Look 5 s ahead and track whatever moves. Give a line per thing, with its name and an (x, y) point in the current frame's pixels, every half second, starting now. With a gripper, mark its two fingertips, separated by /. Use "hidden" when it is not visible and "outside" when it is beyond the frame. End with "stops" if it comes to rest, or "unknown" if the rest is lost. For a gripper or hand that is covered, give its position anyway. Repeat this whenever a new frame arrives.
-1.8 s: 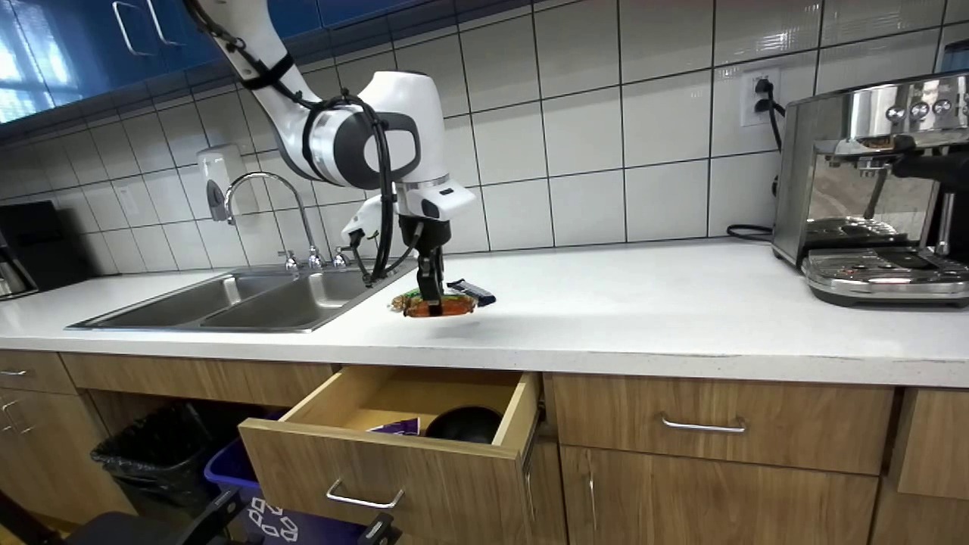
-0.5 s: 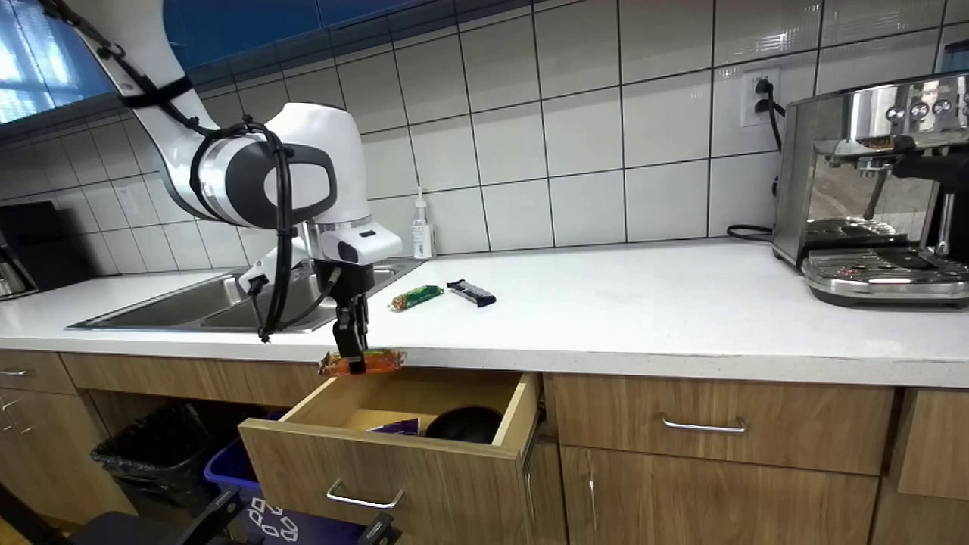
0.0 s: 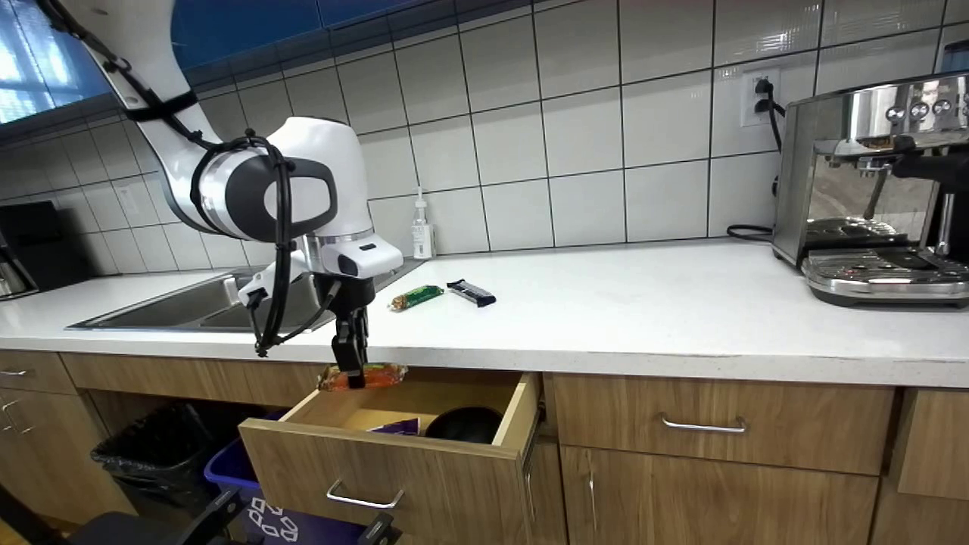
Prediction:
gripper: (359, 386)/(361, 371) (366, 400)/(367, 385) (368, 416)/(369, 402) (371, 424)/(372, 401) (369, 419)/(370, 388) (367, 400)/(366, 371) (366, 379)/(360, 352) (369, 354)/(358, 330) (383, 318)/(368, 297) (400, 295)/(383, 277) (411, 295)/(392, 280)

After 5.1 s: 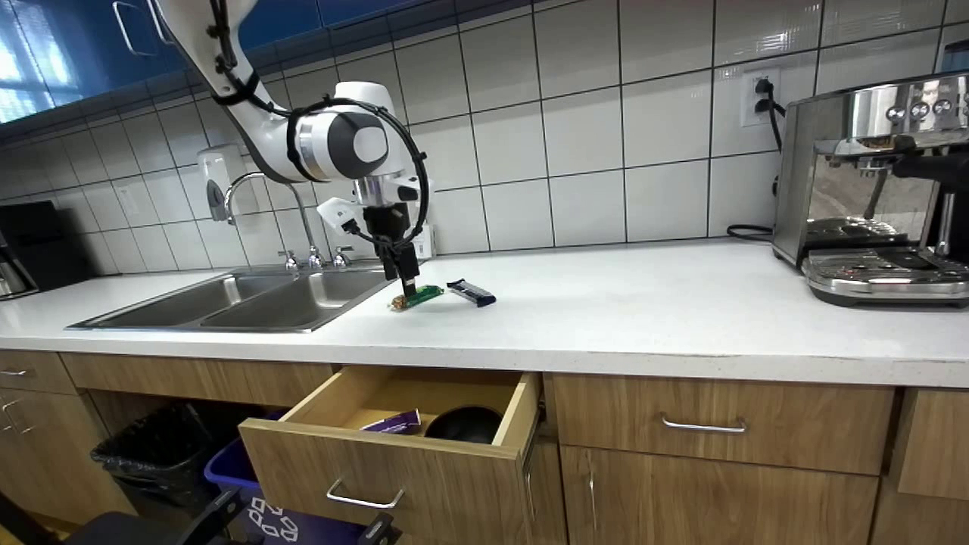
green snack bar: (416, 297) (416, 297) (416, 297) (416, 297) (416, 297) (416, 296) (416, 295) (415, 292) (409, 292) (399, 301) (385, 313)
gripper: (412, 295)/(392, 280) (412, 294)/(392, 280) (419, 295)/(399, 284) (421, 297)/(401, 287) (421, 299)/(400, 290) (424, 302)/(406, 294) (422, 300)/(414, 297) (421, 298)/(413, 295) (416, 296)/(408, 293) (407, 306)/(399, 302) (393, 318)/(384, 313)

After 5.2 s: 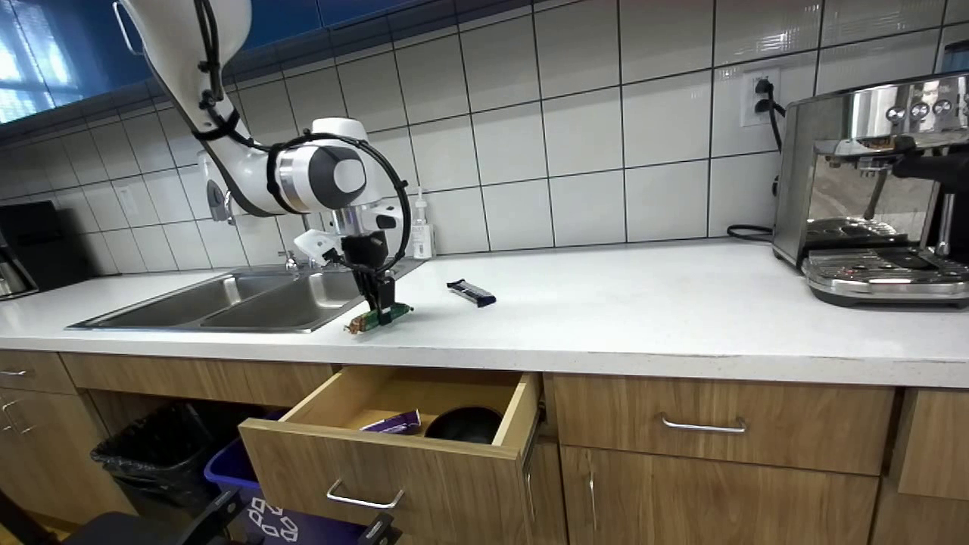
green snack bar: (378, 318) (361, 332) (344, 347) (337, 362) (345, 375) (350, 386) (355, 397) (364, 407) (375, 418) (385, 428) (388, 430)
gripper: (387, 323)/(378, 318) (370, 338)/(362, 331) (355, 351)/(347, 344) (347, 368)/(339, 360) (355, 381)/(349, 371) (363, 397)/(356, 387) (368, 407)/(361, 397) (369, 408)/(357, 391) (368, 394)/(352, 371) (363, 369)/(347, 347) (370, 349)/(350, 329)

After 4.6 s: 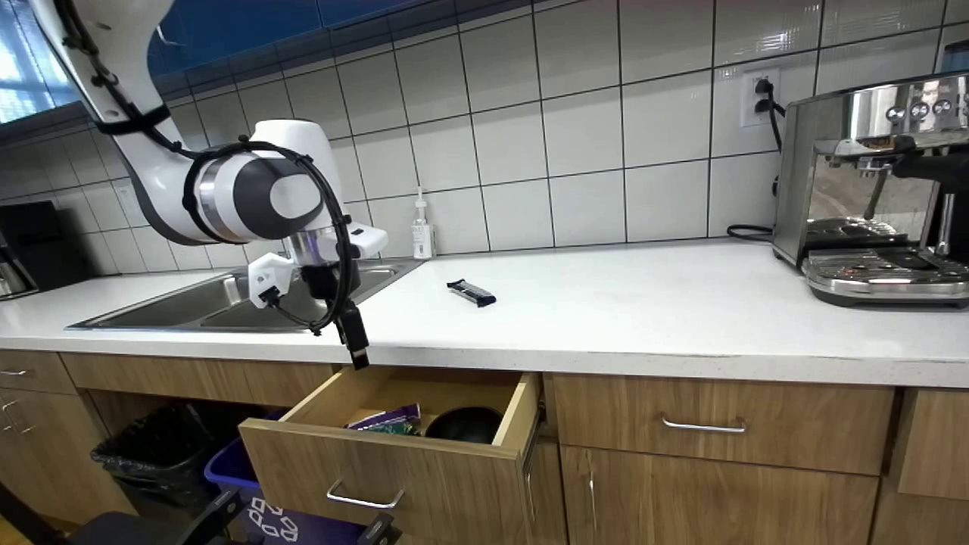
gripper: (363, 365)/(347, 343) (374, 343)/(353, 325) (410, 313)/(379, 303) (446, 287)/(408, 284) (457, 281)/(417, 281) (457, 283)/(418, 283) (462, 284)/(422, 286) (468, 279)/(429, 282) (481, 275)/(441, 281) (490, 278)/(450, 286) (491, 283)/(451, 292)

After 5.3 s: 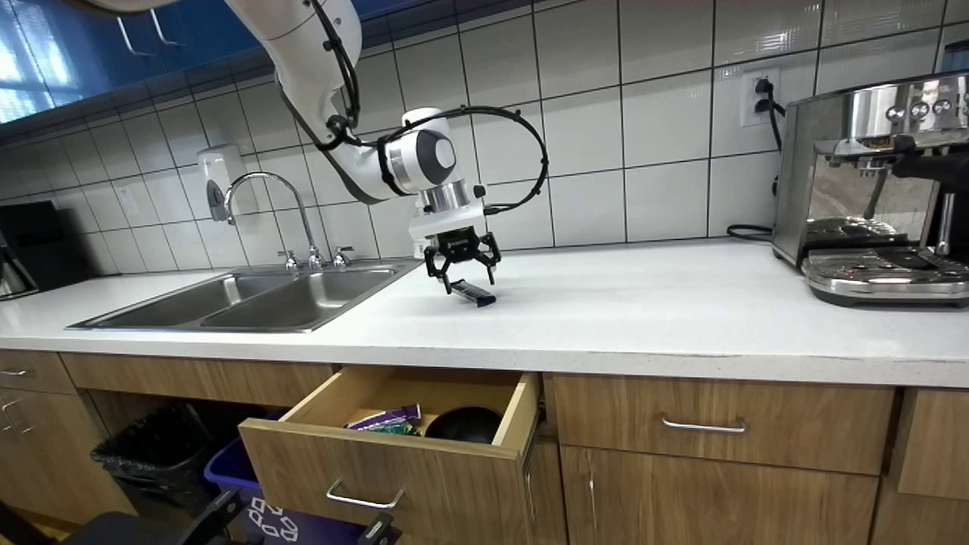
black and silver snack bar: (471, 292) (471, 292) (471, 292) (470, 292) (469, 292) (469, 290) (469, 289) (465, 289) (458, 287) (450, 284) (437, 288)
gripper: (492, 284)/(452, 294) (491, 287)/(452, 297) (491, 290)/(453, 299) (485, 293)/(457, 299) (478, 293)/(466, 295) (478, 292)/(466, 294) (478, 291)/(466, 294) (474, 289)/(462, 292) (467, 288)/(455, 291) (459, 285)/(446, 288) (446, 288)/(433, 291)

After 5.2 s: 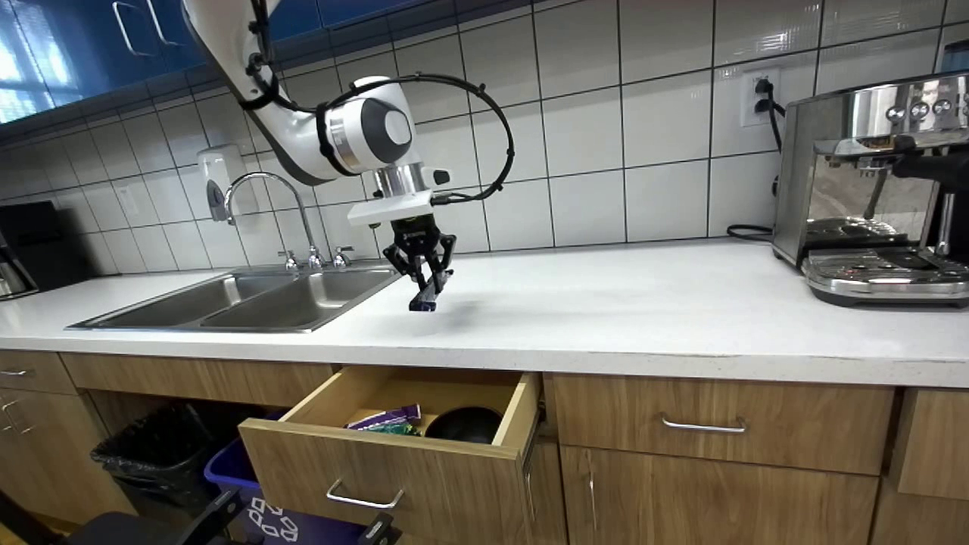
black and silver snack bar: (431, 291) (419, 296) (407, 303) (398, 310) (394, 312) (393, 319) (383, 336) (376, 349) (372, 360) (374, 366) (375, 379)
gripper: (440, 291)/(427, 293) (428, 297)/(415, 298) (415, 305)/(403, 305) (405, 313)/(394, 312) (401, 313)/(392, 311) (400, 322)/(392, 319) (390, 342)/(384, 337) (381, 355)/(376, 349) (377, 366)/(373, 359) (377, 372)/(374, 365) (380, 386)/(377, 379)

